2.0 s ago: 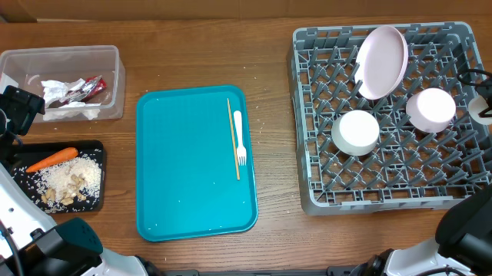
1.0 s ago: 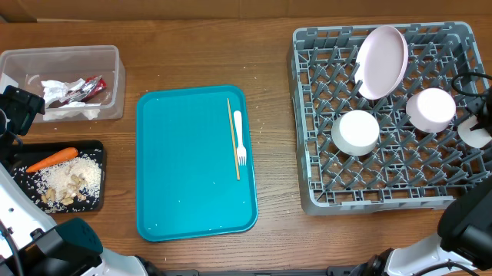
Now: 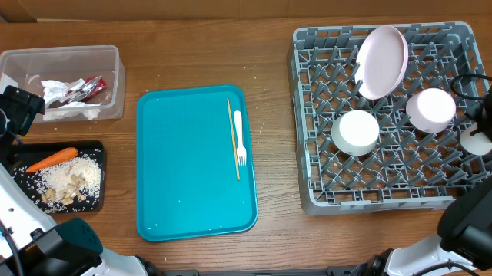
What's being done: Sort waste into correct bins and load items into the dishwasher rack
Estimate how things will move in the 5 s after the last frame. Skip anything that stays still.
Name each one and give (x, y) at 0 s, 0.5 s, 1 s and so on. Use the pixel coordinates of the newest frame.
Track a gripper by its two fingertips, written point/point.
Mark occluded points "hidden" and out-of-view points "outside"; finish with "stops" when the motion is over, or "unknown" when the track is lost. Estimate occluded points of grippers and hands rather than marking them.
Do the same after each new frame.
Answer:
white cup: (477, 139) (480, 143) (475, 147) (472, 150) stops
wooden chopstick: (233, 139) (233, 139) (233, 139) (233, 139) (233, 139) (233, 139) (233, 139) (230, 139) (234, 129) (244, 112) (273, 84)
robot's right gripper: (482, 120)/outside (487, 126)/outside (478, 121)/outside (470, 68)/outside (288, 63)/(323, 67) (210, 128)/(237, 122) (213, 140)/(237, 136) (218, 142)/(237, 139) (226, 141)/(226, 141) (236, 114)/(237, 114) (318, 62)/(318, 62)

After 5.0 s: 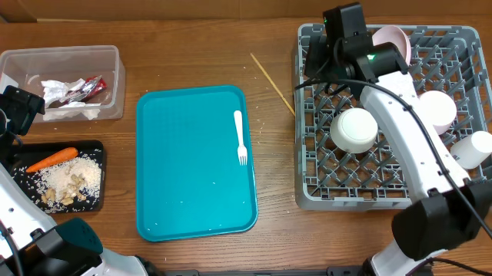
white plastic fork: (241, 138) (241, 138) (241, 138) (241, 138) (241, 138) (241, 138) (241, 138) (232, 139) (229, 141) stops
robot's right gripper: (318, 62)/(318, 62) (278, 67)/(305, 67) (246, 91)/(271, 83) (232, 125)/(254, 119) (219, 140)/(242, 135) (220, 137)/(244, 134) (223, 144)/(246, 141) (224, 148)/(238, 145) (226, 149)/(236, 148) (231, 148)/(233, 148) (230, 150)/(237, 150)

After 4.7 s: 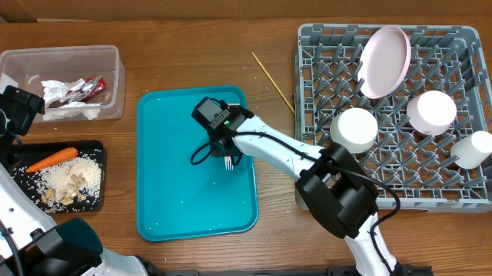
white plastic fork: (227, 143) (228, 144) (229, 145) (228, 145) (228, 145) (241, 124) (300, 85) hidden hidden hidden hidden
robot's right gripper: (231, 148)/(231, 148) (224, 155)/(244, 153) (228, 165)/(245, 164) (230, 162)/(238, 162) (230, 162)/(238, 162) (229, 153)/(237, 152) (299, 91)/(306, 92) (324, 74)/(338, 77) (317, 80)/(336, 83) (246, 77)/(274, 73) (251, 88)/(278, 80)

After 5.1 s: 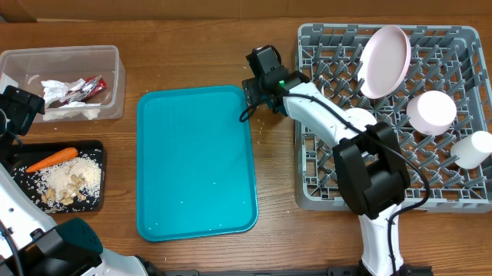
wooden chopstick: hidden (274, 84) (274, 84) hidden hidden (274, 84) (269, 88) (262, 92) (259, 94) (264, 77) (314, 50)
robot's right gripper: (253, 89)/(280, 81) (257, 99)/(283, 91) (259, 97)/(285, 89) (260, 93)/(286, 86) (258, 97)/(284, 91) (261, 98)/(286, 89) (254, 104)/(279, 96) (260, 107)/(274, 102) (267, 108)/(268, 108) (265, 94)/(266, 94) (330, 61)/(330, 61)

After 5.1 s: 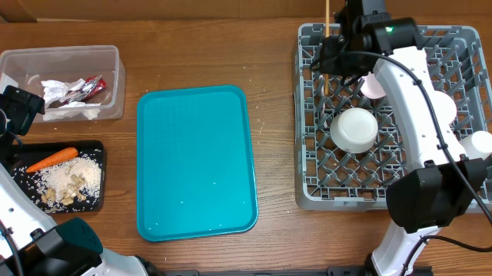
wooden chopstick: (327, 45) (313, 79) (306, 97) stops
robot's right gripper: (327, 65)/(327, 65) (311, 90)/(322, 92) (306, 90)/(326, 93) (333, 100)/(354, 104) (343, 148)/(366, 154) (336, 170)/(370, 184) (334, 172)/(368, 188) (330, 154)/(364, 164) (336, 155)/(371, 152) (350, 157)/(386, 154) (353, 157)/(393, 153)

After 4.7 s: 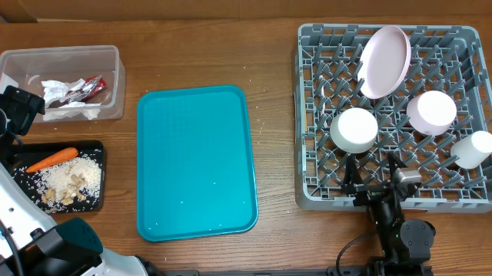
robot's left gripper: (22, 158)/(42, 113) (22, 158)/(42, 113) (22, 158)/(42, 113) (22, 158)/(42, 113) (34, 150)/(57, 107) (74, 139)/(108, 101) (106, 213)/(140, 179) (135, 145)/(177, 142) (158, 148)/(197, 158) (154, 160)/(193, 169) (135, 162)/(175, 163)

